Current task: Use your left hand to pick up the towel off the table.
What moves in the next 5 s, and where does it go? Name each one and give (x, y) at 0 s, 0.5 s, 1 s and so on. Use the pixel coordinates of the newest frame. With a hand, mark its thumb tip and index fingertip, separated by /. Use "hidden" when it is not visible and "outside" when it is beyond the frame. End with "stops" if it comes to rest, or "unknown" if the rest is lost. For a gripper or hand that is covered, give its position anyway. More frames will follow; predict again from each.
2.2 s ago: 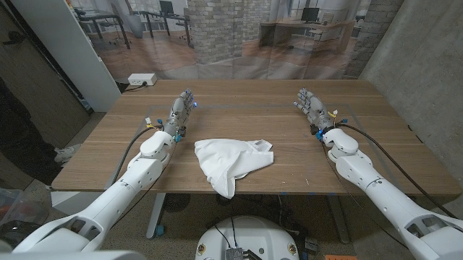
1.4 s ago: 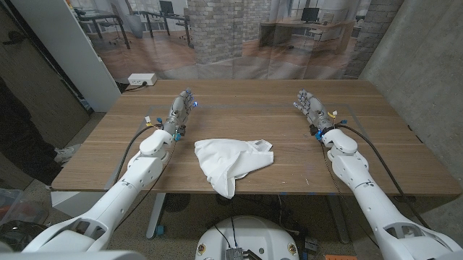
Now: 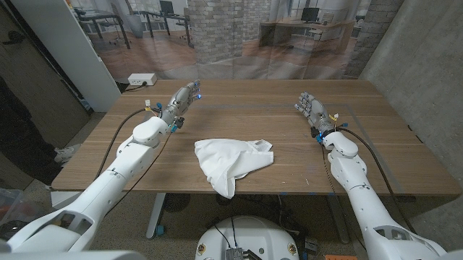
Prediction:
left robot hand: (200, 97)/(198, 82) (203, 94)/(203, 78) (206, 92)/(208, 76) (210, 89)/(214, 74) (214, 87)/(220, 72) (220, 85)/(227, 72) (228, 84)/(237, 72) (240, 84)/(246, 73) (247, 87)/(251, 76) (249, 91)/(252, 79) (248, 93)/(251, 81)

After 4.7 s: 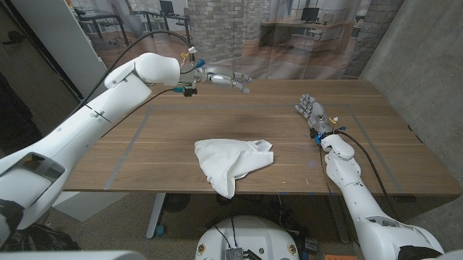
left robot hand: (249, 92)/(252, 79) (247, 94)/(251, 82) (246, 97)/(249, 86) (245, 100)/(248, 89) (244, 104)/(247, 93) (242, 109)/(246, 98) (241, 113)/(246, 103) (239, 117)/(245, 107) (236, 123)/(246, 111) (232, 128)/(249, 114) (228, 131)/(250, 118)

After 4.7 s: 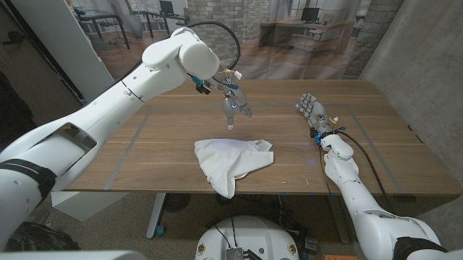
left robot hand: (230, 129)/(250, 116) (227, 133)/(249, 120) (225, 136)/(248, 125) (222, 140)/(245, 130) (219, 144)/(242, 135) (217, 146)/(240, 138) (215, 148)/(239, 139) (214, 149)/(238, 139) (213, 150)/(238, 140) (213, 151)/(237, 141) (213, 152)/(235, 143)

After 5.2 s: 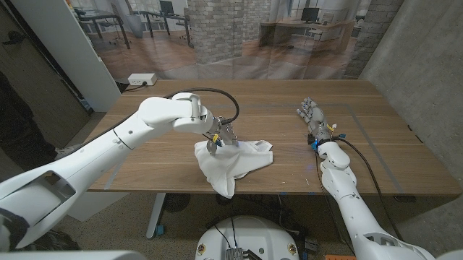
white towel: (229, 162) (229, 163) (236, 163) (244, 160) (251, 151) (257, 142) (259, 136) (259, 128) (256, 122) (253, 116) (252, 108)
left robot hand: (213, 153)/(234, 145) (216, 154)/(232, 149) (222, 148)/(235, 145) (229, 139)/(238, 137) (235, 128)/(242, 125) (238, 118)/(245, 115) (240, 112)/(247, 108) (241, 105)/(248, 101) (241, 95)/(248, 90) (240, 86)/(247, 79) (238, 80)/(245, 72)

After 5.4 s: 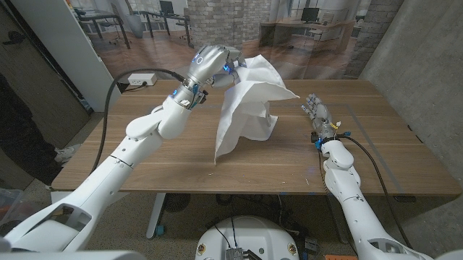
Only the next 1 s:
white towel: (250, 103) (252, 97) (247, 93)
left robot hand: (237, 75)/(243, 66) (234, 71)/(241, 61) (231, 68)/(237, 58)

